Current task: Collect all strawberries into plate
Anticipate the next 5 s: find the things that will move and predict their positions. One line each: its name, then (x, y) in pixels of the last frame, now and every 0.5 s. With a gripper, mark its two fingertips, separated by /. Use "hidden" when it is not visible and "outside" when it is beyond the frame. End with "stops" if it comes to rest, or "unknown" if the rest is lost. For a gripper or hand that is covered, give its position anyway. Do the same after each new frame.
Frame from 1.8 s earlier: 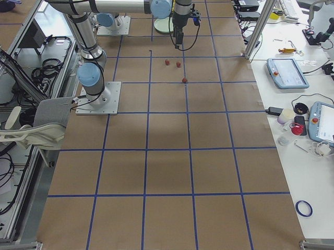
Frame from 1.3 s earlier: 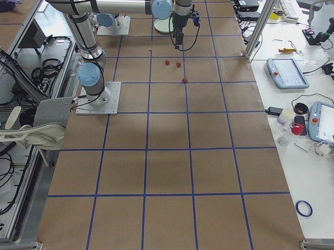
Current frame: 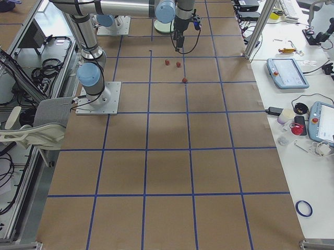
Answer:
red strawberry: (185, 80) (185, 80) (185, 80) (185, 80) (185, 80) (185, 80) (185, 80) (185, 80) (185, 80) (185, 70) (186, 59)
robot's right gripper: (175, 41)/(177, 51) (175, 41)/(177, 52) (180, 50)/(182, 60) (181, 61)/(185, 71) (179, 69)/(183, 79) (179, 72)/(183, 82) (180, 74)/(184, 83) (180, 75)/(184, 83) (181, 79)/(183, 82) (185, 78)/(186, 80) (189, 63)/(190, 65)

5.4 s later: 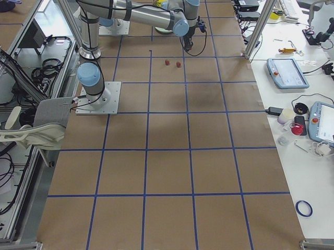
red strawberry: (187, 49) (179, 46) (177, 47) (175, 50) (173, 51) (173, 51) (173, 51) hidden hidden hidden hidden
robot's right gripper: (186, 49)/(187, 51) (179, 44)/(180, 46) (176, 47)/(176, 49) (174, 49)/(174, 51) (171, 47)/(174, 53) (176, 42)/(179, 50) (184, 50)/(188, 58) (181, 58)/(183, 67) (177, 57)/(179, 66) (178, 60)/(180, 68) (178, 61)/(180, 69)

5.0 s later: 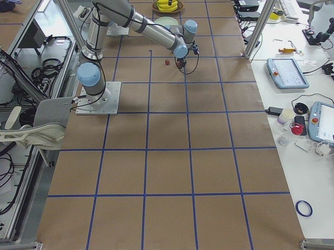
red strawberry: (178, 65) (179, 64) (177, 59) (175, 52) (172, 45) (170, 43) (168, 46) (167, 48) (166, 48) (166, 48) hidden
robot's right gripper: (178, 61)/(180, 69) (178, 63)/(179, 67) (183, 59)/(184, 63) (182, 48)/(183, 51) (173, 41)/(175, 44) (169, 40)/(170, 44) (168, 43)/(169, 46) (167, 42)/(169, 47) (169, 38)/(172, 46) (170, 44)/(174, 52) (165, 53)/(170, 61)

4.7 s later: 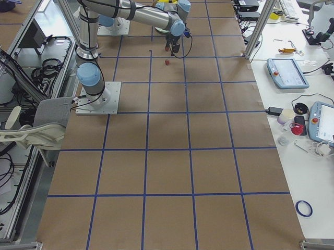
red strawberry: (167, 62) (167, 62) (167, 62) (167, 62) (167, 62) (168, 59) (170, 54) (172, 50) (168, 49) stops
robot's right gripper: (167, 48)/(172, 56) (164, 55)/(169, 63) (163, 56)/(167, 65) (163, 58)/(167, 66) (164, 63)/(166, 65) (170, 60)/(171, 62) (174, 55)/(175, 57) (169, 52)/(170, 53) (165, 49)/(166, 51) stops

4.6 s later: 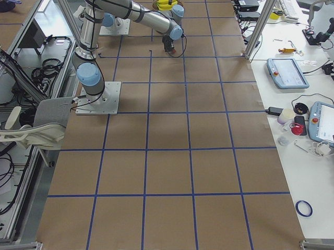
robot's left gripper: outside/(170, 5) outside/(170, 6) outside/(170, 6) outside/(170, 6) (171, 1)/(171, 8) (174, 6)/(175, 13) (176, 18)/(177, 25) (176, 31)/(177, 37) (177, 39)/(177, 45) (176, 46)/(176, 52) (175, 49)/(174, 54)
robot's right gripper: (165, 50)/(166, 52) (164, 48)/(167, 53) (165, 42)/(170, 49) (167, 40)/(172, 48) (176, 39)/(179, 49) (179, 37)/(181, 46) (180, 36)/(182, 45) (180, 38)/(182, 47) stops

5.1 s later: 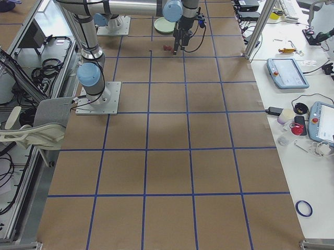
robot's left gripper: (175, 49)/(174, 54) (173, 49)/(172, 54) (172, 51)/(172, 53) (175, 48)/(174, 50) (177, 33)/(177, 35) (177, 18)/(177, 20) (171, 14)/(171, 16) (167, 17)/(166, 19) (170, 13)/(169, 19) (175, 19)/(175, 26) (175, 32)/(176, 37)

